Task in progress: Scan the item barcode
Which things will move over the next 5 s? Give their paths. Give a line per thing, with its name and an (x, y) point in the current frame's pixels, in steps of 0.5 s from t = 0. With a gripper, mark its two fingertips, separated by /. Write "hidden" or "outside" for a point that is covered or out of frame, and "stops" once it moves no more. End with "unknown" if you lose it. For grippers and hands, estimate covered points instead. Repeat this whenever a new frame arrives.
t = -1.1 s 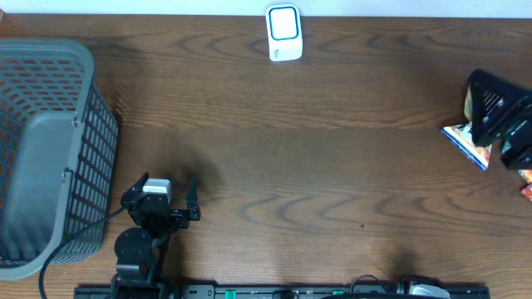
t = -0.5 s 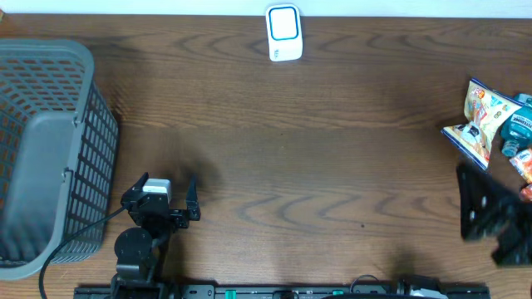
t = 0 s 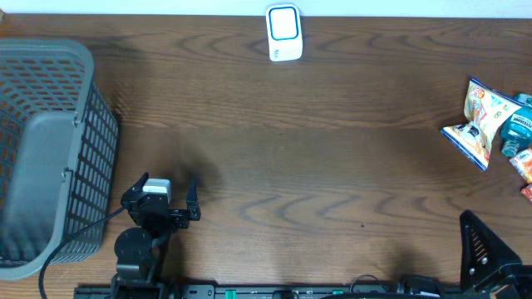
robot's right gripper: (468, 207)/outside (480, 196)/outside (448, 178)/(515, 179) (406, 162)/(458, 160) (393, 168)/(439, 170) stops

